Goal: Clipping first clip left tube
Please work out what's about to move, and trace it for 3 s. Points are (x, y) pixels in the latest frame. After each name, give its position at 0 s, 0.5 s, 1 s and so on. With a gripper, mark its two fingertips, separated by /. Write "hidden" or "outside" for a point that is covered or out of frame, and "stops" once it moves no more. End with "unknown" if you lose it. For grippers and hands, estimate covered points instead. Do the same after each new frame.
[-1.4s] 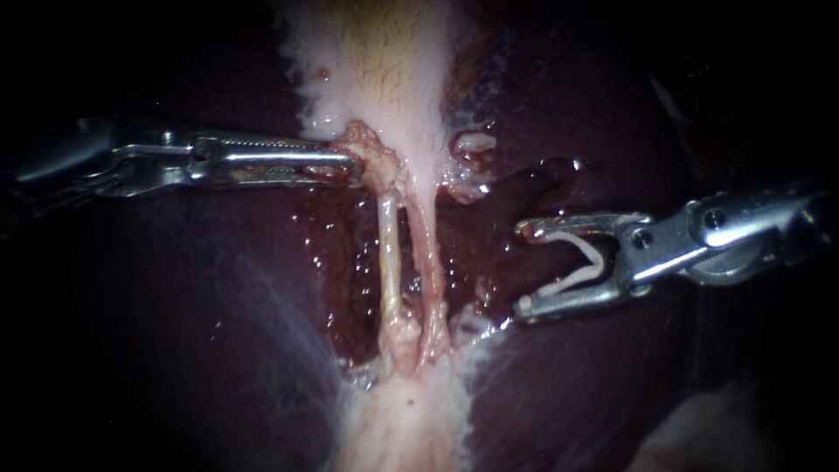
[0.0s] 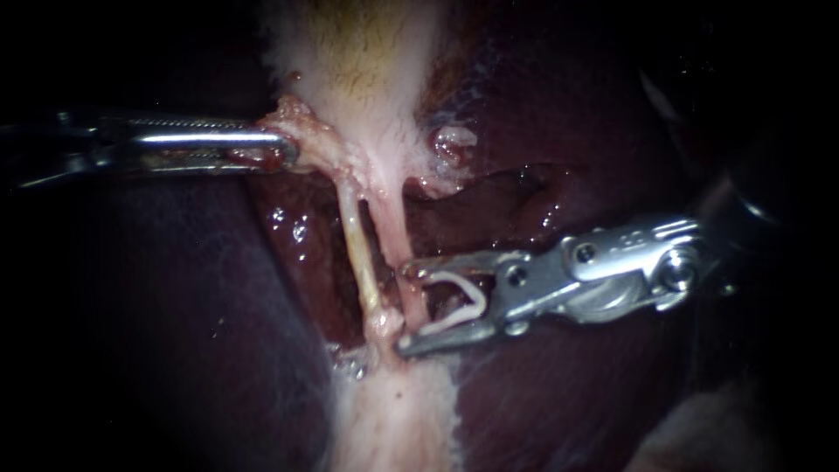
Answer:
white surgical clip: (452, 303) (431, 297) (400, 307) (376, 341) (359, 384) (357, 383) (349, 362)
right gripper: (401, 271)/(400, 347) (387, 267)/(383, 339) (359, 278)/(352, 347) (331, 313)/(329, 384) (308, 357)/(317, 433) (308, 363)/(316, 421) (303, 357)/(303, 375)

